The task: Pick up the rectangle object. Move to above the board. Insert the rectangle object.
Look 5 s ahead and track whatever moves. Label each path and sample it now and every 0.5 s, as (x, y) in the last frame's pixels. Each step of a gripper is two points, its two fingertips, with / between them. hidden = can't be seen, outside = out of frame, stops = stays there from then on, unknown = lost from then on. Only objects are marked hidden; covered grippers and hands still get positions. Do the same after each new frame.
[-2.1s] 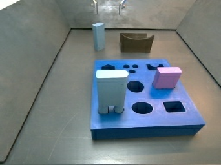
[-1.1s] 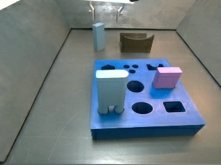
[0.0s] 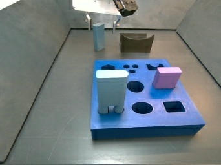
light blue rectangular block: (99, 37) (99, 37) (99, 37) (99, 37) (99, 37) (99, 37) (97, 37) (96, 37) (97, 36) (95, 29) (89, 17)
gripper: (113, 33)/(93, 31) (112, 40)/(93, 36) (111, 42)/(93, 37) (114, 42)/(97, 36) (109, 43)/(92, 36) (106, 43)/(90, 36) (102, 41)/(94, 38) (101, 42)/(93, 39) (101, 42)/(94, 39) (99, 35)/(92, 32) (92, 22)/(85, 19)

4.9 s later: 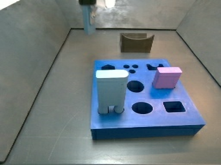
light blue rectangular block: (89, 17) hidden hidden hidden hidden hidden (87, 2) (96, 8) (105, 14) (107, 17) (107, 17)
gripper: (93, 24)/(86, 21) (87, 9)/(79, 6) outside outside outside outside outside (120, 20)/(102, 19) (120, 21)/(102, 19) (119, 22)/(101, 20) (117, 23)/(99, 21)

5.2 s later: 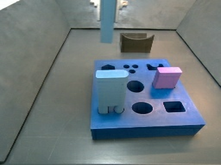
light blue rectangular block: (108, 17) (128, 26) (148, 39) (168, 48) (176, 52) (174, 55) (171, 56) (167, 59) (166, 62) (173, 65) (179, 68)
gripper: (119, 22)/(101, 21) (138, 29)/(119, 28) (160, 52)/(140, 51) (177, 56)/(154, 55) (188, 62)/(163, 60) (184, 65)/(160, 61) (180, 68)/(158, 61) (175, 71)/(156, 62) (167, 76)/(154, 66) (169, 79)/(157, 69) (183, 84)/(172, 73)

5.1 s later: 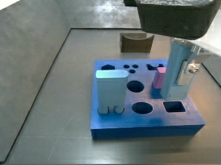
light blue rectangular block: (181, 69) (187, 63) (182, 64) (180, 66) (187, 68) (194, 63) (198, 62) (200, 60) (196, 64) (186, 75) (181, 83)
gripper: (185, 84)/(174, 73) (190, 78)/(181, 69) (179, 80)/(172, 71) (178, 81)/(171, 69) (190, 85)/(183, 73) (195, 81)/(187, 70) (198, 81)/(190, 70) (203, 71)/(194, 61) (192, 86)/(184, 73) (191, 91)/(183, 78) (178, 97)/(171, 85)

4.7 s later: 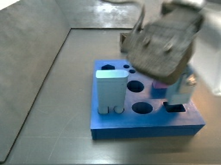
light blue rectangular block: (184, 77) (179, 86) (183, 85) (178, 84) (178, 84) (177, 80) (178, 79) (179, 78) (180, 79) (182, 80) (178, 82)
blue board with shaped holes: (142, 98) (142, 98) (142, 97) (141, 96) (139, 95) (139, 94) (138, 94) (138, 94) (138, 94) (138, 94) (136, 94)
light blue two-pronged peg: (112, 91) (112, 91) (112, 91) (111, 89) (109, 88) (109, 88) (109, 87) (109, 87) (109, 87) (109, 87) (106, 86)
pink block: (167, 78) hidden hidden hidden hidden hidden hidden hidden (162, 74) (162, 74) hidden
gripper: (186, 92)/(178, 80) (178, 101)/(171, 88) (183, 96)/(175, 85) (177, 100)/(170, 88) (177, 98)/(170, 85) (175, 96)/(169, 82) (178, 94)/(171, 81) (179, 92)/(172, 80) (182, 99)/(172, 86) (182, 95)/(172, 84) (176, 97)/(168, 85)

